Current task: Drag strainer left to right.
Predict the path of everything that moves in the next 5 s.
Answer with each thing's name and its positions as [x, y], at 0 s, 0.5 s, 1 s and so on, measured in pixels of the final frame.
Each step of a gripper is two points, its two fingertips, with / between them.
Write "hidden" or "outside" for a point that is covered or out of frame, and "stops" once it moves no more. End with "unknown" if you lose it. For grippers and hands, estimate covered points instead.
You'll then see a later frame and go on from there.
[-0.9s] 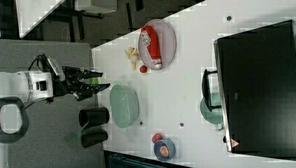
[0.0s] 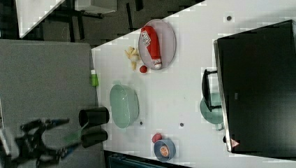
green oval strainer: [124, 106] [124, 106] [124, 106] [125, 106] [125, 106] [125, 106] [129, 104] [136, 103] [143, 103] [155, 102] [168, 100]
black robot gripper: [69, 121]/[80, 144] [90, 108]/[99, 125] [103, 105]/[110, 122] [115, 102]/[120, 119] [128, 98]/[130, 116] [127, 95]/[129, 114] [132, 94]/[134, 112] [140, 93]/[141, 113] [148, 93]/[150, 114] [161, 89]/[162, 111] [177, 88]/[177, 110]

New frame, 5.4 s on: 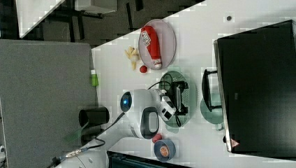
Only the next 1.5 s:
black robot gripper: [188, 86]/[188, 110] [183, 88]/[185, 109] [157, 90]/[161, 111] [118, 93]/[125, 115]

